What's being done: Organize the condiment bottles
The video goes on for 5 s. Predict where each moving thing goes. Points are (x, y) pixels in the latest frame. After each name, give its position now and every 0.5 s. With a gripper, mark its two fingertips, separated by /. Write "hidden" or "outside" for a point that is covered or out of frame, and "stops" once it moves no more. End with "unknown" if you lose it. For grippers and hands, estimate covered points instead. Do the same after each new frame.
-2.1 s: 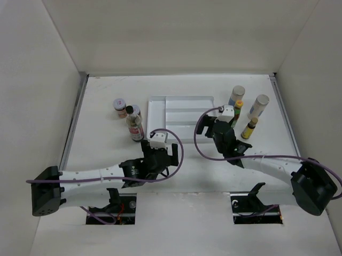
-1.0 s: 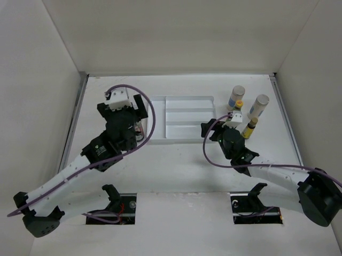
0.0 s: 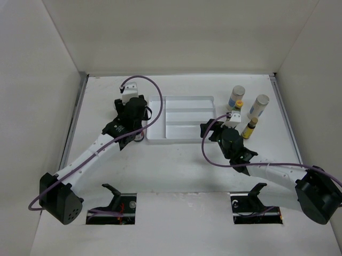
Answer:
tall clear bottle with black cap: (135, 125) (133, 124) (139, 114) (154, 98) (157, 95) stops
robot's left gripper: (127, 110)/(139, 108) (126, 111)/(132, 110) (128, 94)/(135, 93) (151, 83)/(157, 82) (152, 80)/(157, 79) (152, 77)/(159, 77) (142, 80)/(160, 78) (127, 117)/(144, 112) (127, 119)/(142, 114) (129, 112)/(139, 109) (128, 111)/(139, 107)

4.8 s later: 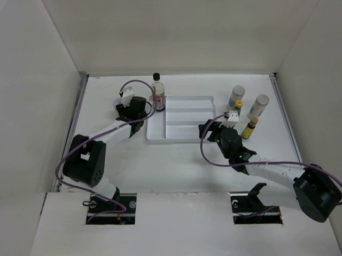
robot's left gripper: (127, 115)/(138, 111) (142, 104)/(154, 101) (152, 108)/(163, 106) (149, 109)/(164, 107) (127, 104)/(144, 98) (115, 108)/(129, 101) (113, 110)/(125, 104) (112, 109)/(121, 104) (120, 118)/(130, 114) stops

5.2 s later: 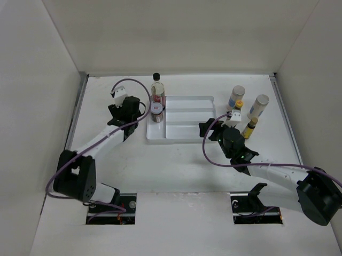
red sauce bottle with green label and yellow cap: (234, 115) (234, 115) (234, 115) (234, 115) (234, 115) (235, 115) (229, 112) (191, 96) (174, 93) stops
robot's left gripper: (121, 115)/(132, 110) (143, 118)/(156, 116) (151, 125)/(163, 124) (148, 129)/(166, 127) (131, 130)/(148, 125) (135, 135)/(151, 130) stops
robot's right gripper: (200, 123)/(215, 124) (204, 123)/(212, 123) (207, 121)/(210, 121) (204, 116)/(220, 117) (236, 93)/(254, 100) (234, 102)/(248, 107) (237, 102)/(244, 104) (195, 81)/(202, 81) (173, 84)/(180, 83) (169, 84)/(180, 84) (185, 85)/(202, 87)

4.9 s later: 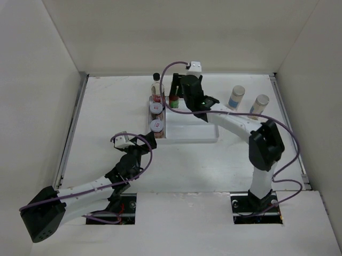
small yellow-label bottle: hidden (249, 129) (249, 129) (234, 122) (202, 105) (174, 105) (173, 110) stops
white shaker with blue label and silver lid: (236, 98) (236, 98) (236, 98) (236, 98) (236, 98) (236, 98) (236, 98) (236, 98) (236, 98) (236, 98) (215, 101)
robot's left gripper: (136, 136)/(152, 131) (136, 136)/(153, 131) (138, 137)/(154, 132) (139, 137)/(155, 133) (131, 135)/(146, 129) (124, 140)/(140, 131) (125, 140)/(140, 131) (125, 140)/(141, 132) (127, 140)/(143, 132) stops
robot's right gripper: (174, 84)/(189, 85) (248, 98)/(265, 108) (249, 116)/(264, 123) (251, 118)/(257, 121) (209, 94)/(215, 95) (173, 95)/(179, 95) (171, 102)/(177, 102) (172, 99)/(187, 99) (230, 82)/(247, 90) (233, 88)/(248, 93) (221, 93)/(234, 96)

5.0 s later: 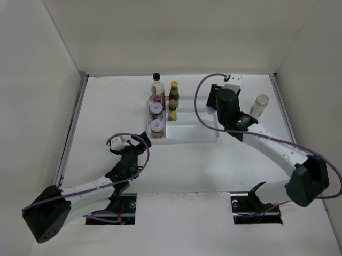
white shaker with blue label and silver lid: (214, 101) (175, 122) (173, 126) stops
white shaker with blue label and silver lid: (258, 107) (258, 107) (258, 107) hidden (257, 107) (241, 106) (224, 105) (210, 105) (209, 107) stops
robot's left gripper: (129, 139)/(144, 131) (130, 139)/(145, 132) (130, 139)/(146, 131) (130, 139)/(146, 131) (131, 139)/(146, 132) (131, 139)/(147, 132) (132, 140)/(148, 133) (132, 139)/(148, 132) (134, 138)/(150, 132) (136, 134)/(153, 129) (125, 129)/(145, 123)
robot's right gripper: (212, 94)/(226, 96) (170, 114)/(183, 113) (165, 117)/(182, 114) (252, 89)/(269, 100) (257, 97)/(272, 106) (257, 98)/(268, 104) (213, 90)/(225, 93) (208, 97)/(219, 99) (208, 94)/(225, 98) (239, 112)/(253, 122) (240, 116)/(251, 128)

